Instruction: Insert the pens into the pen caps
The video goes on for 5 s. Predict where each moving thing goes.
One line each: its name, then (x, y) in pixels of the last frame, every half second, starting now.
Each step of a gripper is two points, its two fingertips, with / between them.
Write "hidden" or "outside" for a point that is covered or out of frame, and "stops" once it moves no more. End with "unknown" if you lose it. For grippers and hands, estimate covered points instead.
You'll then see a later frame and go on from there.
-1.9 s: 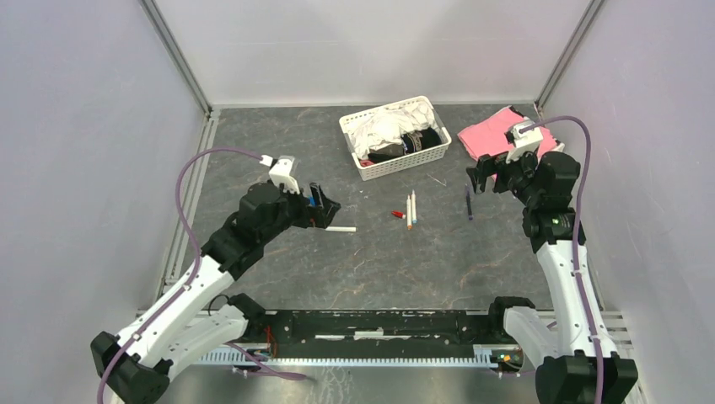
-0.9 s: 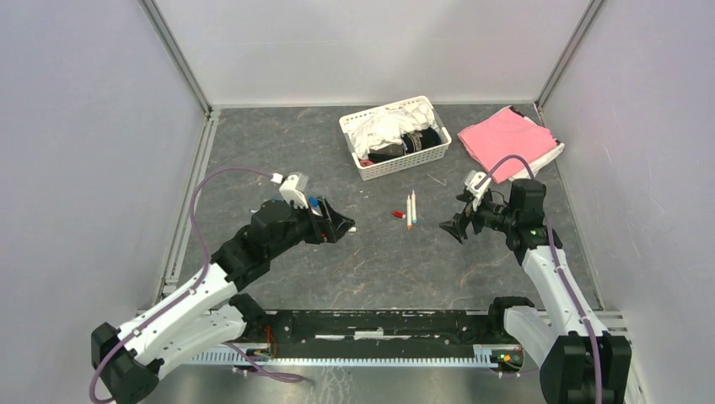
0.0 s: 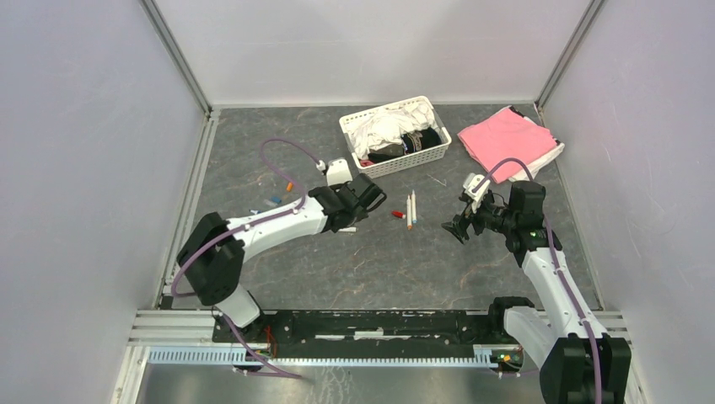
white pen: (340, 229) (340, 229) (340, 231) (348, 233) (359, 237) (370, 240) (383, 234) (395, 228) (407, 227) stops
robot's left gripper: (344, 214)/(357, 210) (332, 226)/(349, 218) (329, 234)/(341, 226) (335, 234)/(337, 233) (351, 248)/(353, 248) (368, 238)/(370, 238) (385, 230)/(387, 230) (394, 226)/(396, 226) (408, 226)/(409, 226) (408, 226)/(411, 226) (377, 214)/(398, 216)
robot's right gripper: (442, 224)/(459, 198) (442, 224)/(459, 199) (442, 224)/(459, 199) (441, 225)/(458, 200) (432, 231)/(445, 206) (410, 251)/(418, 231) (406, 249)/(414, 233) (403, 246)/(410, 233) (401, 243)/(406, 234) (403, 239)/(404, 238) (406, 234)/(407, 232)

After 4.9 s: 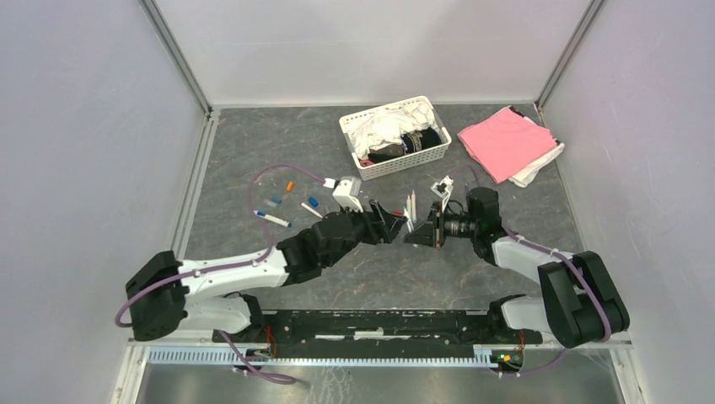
white pen: (410, 227) (426, 215) (433, 212) (437, 212) (440, 210) (442, 208) (441, 206) (438, 205) stops
robot's left gripper: (385, 215)/(405, 217) (287, 203)/(318, 205) (253, 202)/(284, 197) (247, 202)/(276, 197) (245, 191)/(274, 185) stops
robot's right gripper: (405, 238)/(405, 237) (423, 219)/(424, 216) (430, 219)/(431, 217) (432, 220)/(433, 218) (436, 217)/(437, 215) (436, 217)/(437, 215) (440, 210)/(442, 208) (437, 210)/(438, 208) (434, 212)/(436, 210) stops

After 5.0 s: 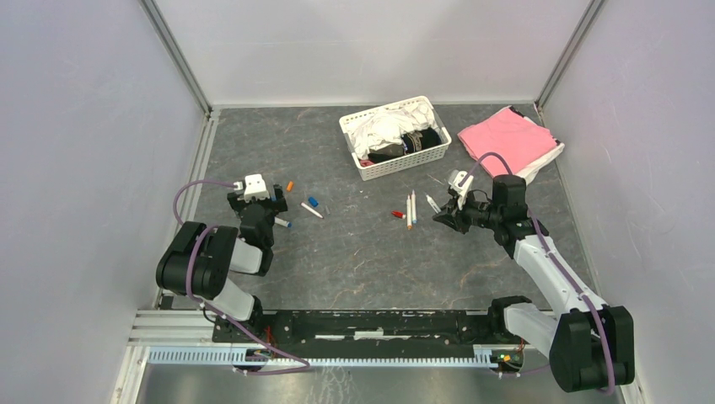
robot's left gripper: (246, 192)/(274, 187) (246, 192)/(274, 187) (246, 192)/(274, 187) (246, 192)/(274, 187) (243, 154)/(273, 146) (276, 160)/(301, 150) (325, 189)/(340, 184) (321, 201)/(331, 198) (323, 211)/(330, 209) stops

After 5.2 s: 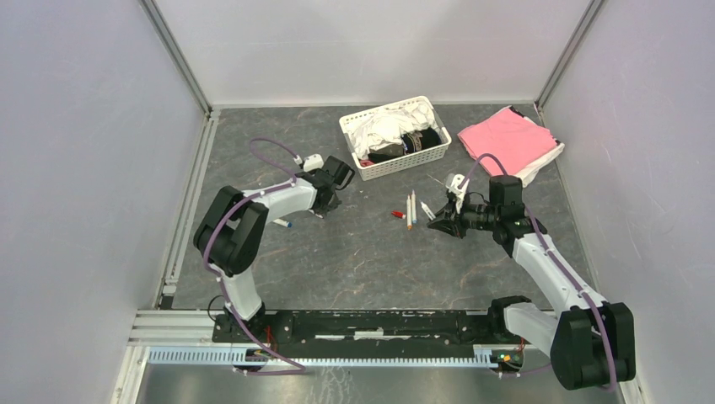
white pen: (430, 214) (427, 215) (416, 226) (410, 232) (404, 238) (396, 236) (388, 233) (379, 229) stops
robot's left gripper: (325, 208)/(326, 207) (333, 203)/(334, 202) (348, 208)/(349, 207) (354, 206)/(355, 206) (364, 211)/(365, 211) (366, 195)/(367, 194) (367, 192)/(368, 191) (366, 192)/(367, 191) (368, 194)/(369, 194) stops
robot's right gripper: (428, 223)/(429, 220) (425, 223)/(425, 221) (413, 239)/(414, 237) (403, 247)/(404, 246) (399, 254)/(400, 253) (393, 246)/(393, 244) (381, 251)/(381, 249) (373, 243)/(373, 242) stops

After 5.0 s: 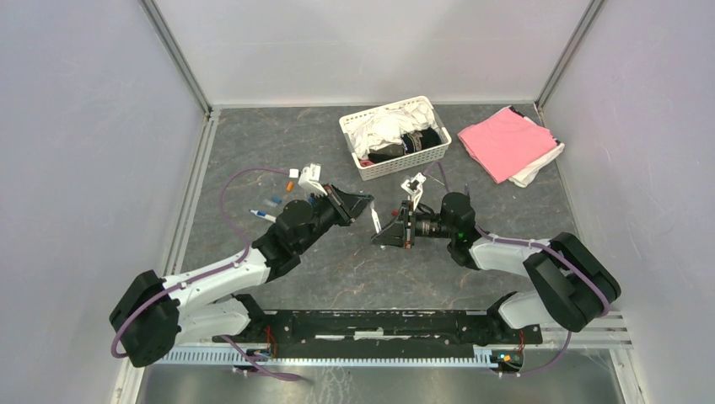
white pen: (377, 225) (377, 225) (377, 225) (378, 228) (380, 223) (388, 220) (397, 221) (397, 220) (399, 220) (401, 224) (404, 229)
clear pen cap: (372, 204) (372, 204) (372, 206) (372, 212) (375, 209) hidden hidden hidden (395, 207) (398, 211) (401, 216)
robot's left gripper: (370, 196)/(371, 196) (371, 197)/(372, 197) (370, 200)/(372, 200) (368, 205)/(371, 204) (354, 205)/(372, 204) (364, 197)/(385, 212) (385, 197)/(399, 208) (395, 197)/(396, 198) (400, 198)/(401, 199) (403, 202)/(404, 204) (406, 211)/(407, 212)
robot's right gripper: (371, 240)/(371, 239) (370, 238)/(371, 237) (371, 238)/(371, 236) (373, 240)/(373, 239) (374, 237)/(375, 235) (388, 229)/(388, 227) (389, 230)/(389, 228) (389, 230)/(389, 227) (391, 230)/(391, 228) (394, 234)/(394, 232) (397, 241)/(396, 238)

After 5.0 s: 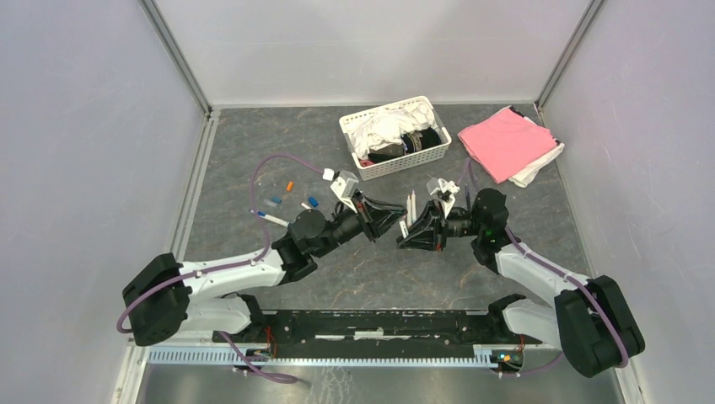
white pen: (404, 230) (408, 235) (408, 235) (409, 232) (408, 226) (401, 210) (404, 195) (406, 199) (406, 208) stops
clear pen cap: (401, 217) (408, 222) (408, 221) (409, 219) (404, 213) (395, 197) (398, 182) (399, 186) (399, 193) stops
robot's left gripper: (406, 212)/(407, 213) (411, 216)/(413, 216) (402, 221)/(404, 221) (413, 217)/(414, 218) (405, 215)/(407, 216) (405, 226)/(406, 226) (390, 266)/(397, 271) (365, 216)/(384, 232) (399, 200)/(414, 213) (413, 201)/(413, 201) (413, 204)/(416, 208)
robot's right gripper: (397, 241)/(397, 239) (400, 244)/(401, 242) (398, 247)/(398, 244) (401, 244)/(401, 242) (403, 236)/(404, 234) (399, 221)/(399, 219) (401, 196)/(401, 193) (401, 214)/(401, 211) (399, 218)/(399, 215) (398, 224)/(398, 212) (395, 223)/(395, 220)

